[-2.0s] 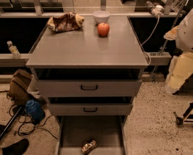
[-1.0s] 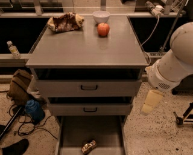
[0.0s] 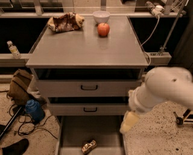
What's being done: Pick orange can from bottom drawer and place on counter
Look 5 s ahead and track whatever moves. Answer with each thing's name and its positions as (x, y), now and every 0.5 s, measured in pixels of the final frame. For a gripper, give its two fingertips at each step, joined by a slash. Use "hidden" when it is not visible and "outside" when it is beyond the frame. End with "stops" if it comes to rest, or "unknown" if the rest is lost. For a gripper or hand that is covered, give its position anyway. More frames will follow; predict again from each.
robot gripper: (122, 133)/(129, 92) (111, 141)/(119, 104) (109, 139)/(119, 102) (104, 143)/(114, 107) (91, 154)/(103, 118) (87, 154)/(98, 121) (84, 154)/(94, 124) (77, 154)/(87, 130) (76, 154)/(86, 132) (77, 154)/(86, 133) (78, 154)/(87, 134)

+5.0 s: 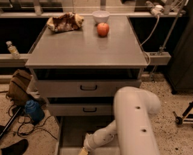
crushed orange can: hidden hidden hidden (89, 147) (89, 147) (89, 147) (89, 147) (89, 147) (88, 148) (86, 148) (87, 143)
robot gripper: (78, 154)/(87, 134) (79, 154)/(87, 132) (81, 154)/(87, 134) (83, 154)/(88, 136) (84, 154)/(90, 135) (85, 154)/(93, 132) (84, 154)/(93, 131) (83, 154)/(91, 133) (82, 154)/(89, 136) (82, 152)/(87, 139) (84, 148)/(88, 137)

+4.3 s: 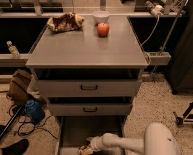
crushed orange can: (86, 149) (86, 145) (87, 141) (87, 138) (87, 137) (85, 135) (81, 134) (81, 134) (81, 133) (79, 130) (77, 127)
robot gripper: (82, 154)/(87, 139) (83, 149)/(88, 137) (85, 145)/(89, 135) (86, 142)/(89, 134) (86, 141)/(89, 133) (83, 139)/(87, 130) (80, 138)/(83, 128) (80, 138)/(83, 128) (79, 137)/(82, 127) (77, 135)/(80, 124) (75, 133)/(78, 120)

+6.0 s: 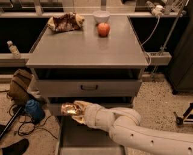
crushed orange can: (73, 110) (68, 102) (63, 89) (61, 71) (71, 49) (79, 45) (81, 39) (81, 35) (83, 38) (84, 42) (86, 43)
robot gripper: (72, 117)/(74, 102) (67, 110)/(69, 95) (63, 97)/(63, 81) (62, 78)/(61, 62) (72, 57)/(71, 39) (79, 53)/(80, 37) (81, 46)/(81, 30) (81, 41)/(81, 26) (82, 45)/(86, 29) (83, 48)/(88, 34) (85, 49)/(90, 35)

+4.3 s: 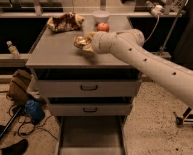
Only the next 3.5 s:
crushed orange can: (84, 42) (85, 43) (87, 44) stops
robot gripper: (83, 48)/(88, 34) (84, 49)/(89, 35) (85, 49)/(91, 36) (85, 50)/(90, 36) (84, 54)/(90, 36) (83, 56)/(94, 29) (84, 60)/(97, 25) (85, 64)/(98, 23)

